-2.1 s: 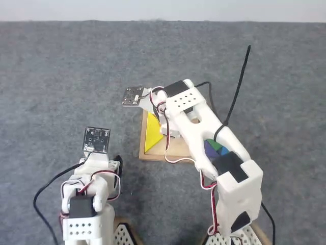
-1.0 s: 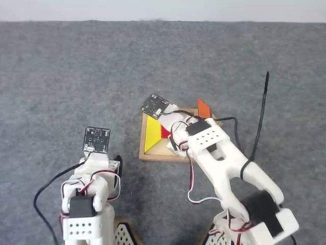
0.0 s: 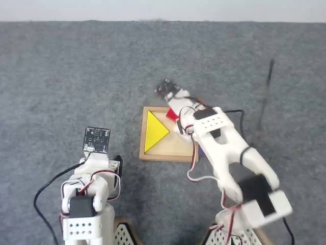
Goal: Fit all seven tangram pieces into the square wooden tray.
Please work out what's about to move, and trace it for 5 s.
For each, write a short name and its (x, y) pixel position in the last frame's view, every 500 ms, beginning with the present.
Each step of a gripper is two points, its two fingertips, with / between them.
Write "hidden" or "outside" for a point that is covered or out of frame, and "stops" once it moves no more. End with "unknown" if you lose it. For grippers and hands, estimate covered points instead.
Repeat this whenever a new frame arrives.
square wooden tray: (170, 134) (170, 134) (168, 136) (163, 142) (163, 143) (163, 143) (164, 142) (168, 138) (168, 140) (172, 147) (173, 150)
large yellow triangle: (154, 132) (154, 132) (153, 135) (147, 146) (147, 148) (148, 147) (150, 146) (153, 143) (153, 144) (156, 151) (157, 154)
large red triangle: (180, 114) (180, 116) (173, 121) (161, 126) (160, 126) (159, 124) (159, 121) (161, 120) (162, 122) (165, 131) (167, 135)
right gripper: (186, 128)/(194, 120) (193, 105)/(199, 101) (173, 106)/(179, 102) (159, 114)/(164, 109) (168, 115)/(174, 111) (175, 123)/(180, 118) (180, 128)/(186, 123) (181, 118)/(187, 114) (169, 112)/(175, 108) (162, 123)/(168, 118) (180, 132)/(186, 128)

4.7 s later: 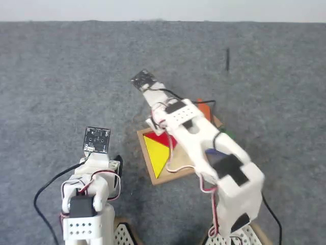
right gripper: (159, 127)/(165, 122) (194, 136)/(200, 132) (209, 132)/(217, 129) (202, 120)/(213, 116) (198, 115)/(213, 110) (198, 114)/(213, 110) (198, 115)/(212, 111) (198, 116)/(212, 112) (195, 128)/(205, 122) (188, 148)/(196, 139) (182, 168)/(186, 156)

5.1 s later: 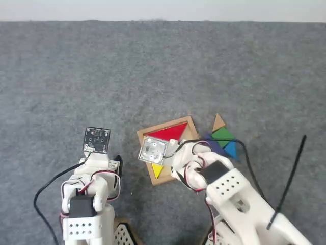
right gripper: (181, 171)/(184, 159) (179, 172)/(180, 159) (177, 172)/(176, 159) (177, 172)/(175, 158) (176, 174)/(175, 159) (182, 170)/(183, 156) (186, 164)/(191, 153) (185, 162)/(189, 153) (195, 146)/(203, 138) (206, 130)/(217, 123) (214, 122)/(228, 119)

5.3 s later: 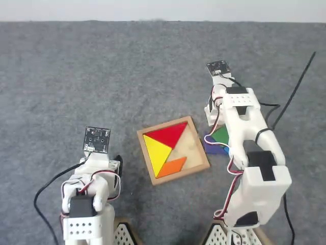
right gripper: (213, 122)/(227, 119) (212, 124)/(224, 122) (205, 127)/(215, 125) (198, 130)/(208, 126) (191, 134)/(200, 128) (185, 139)/(192, 132) (179, 154)/(182, 145) (180, 158)/(182, 148) (184, 154)/(189, 143) (188, 151)/(195, 141) (188, 154)/(193, 145)

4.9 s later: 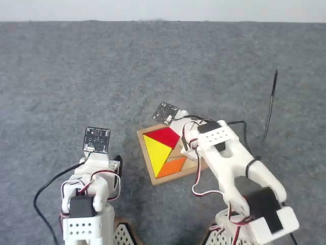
right gripper: (191, 153)/(196, 144) (178, 157)/(182, 149) (201, 136)/(208, 131) (207, 137)/(219, 131) (211, 134)/(229, 126) (217, 134)/(233, 127) (210, 138)/(225, 130) (186, 148)/(197, 136) (176, 153)/(186, 139) (175, 153)/(185, 139) (178, 153)/(188, 138)

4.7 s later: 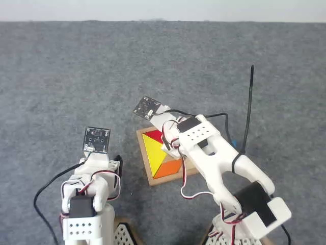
right gripper: (175, 153)/(185, 138) (179, 152)/(190, 137) (183, 151)/(194, 137) (187, 150)/(198, 136) (194, 147)/(203, 137) (193, 148)/(199, 141) (190, 153)/(195, 146) (191, 157)/(196, 152) stops

